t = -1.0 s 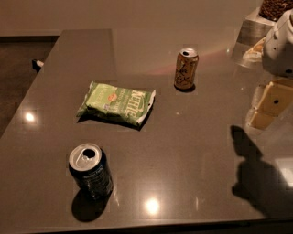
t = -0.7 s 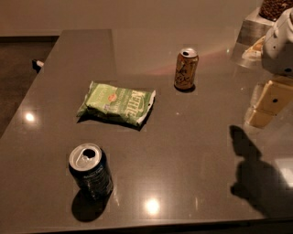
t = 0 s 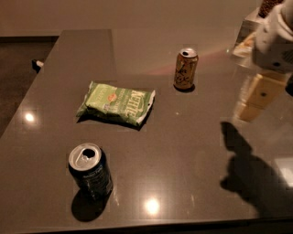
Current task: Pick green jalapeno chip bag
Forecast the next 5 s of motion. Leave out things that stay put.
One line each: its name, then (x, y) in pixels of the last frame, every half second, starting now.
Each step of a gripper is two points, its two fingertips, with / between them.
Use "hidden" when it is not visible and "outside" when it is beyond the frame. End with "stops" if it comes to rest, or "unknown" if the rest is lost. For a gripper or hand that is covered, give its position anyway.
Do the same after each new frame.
green jalapeno chip bag: (117, 103) (117, 103) (117, 103) (117, 103) (117, 103) (117, 103) (117, 103) (117, 103) (116, 102) (115, 97) (119, 87)
robot gripper: (239, 122)/(233, 53) (199, 110)/(199, 50) (163, 107)/(167, 53) (137, 108)/(143, 57) (124, 109)/(131, 62) (123, 114)/(130, 69) (119, 122)/(126, 78) (117, 121)/(124, 82) (117, 115)/(121, 87) (120, 103)/(123, 89) (125, 89)/(127, 76)

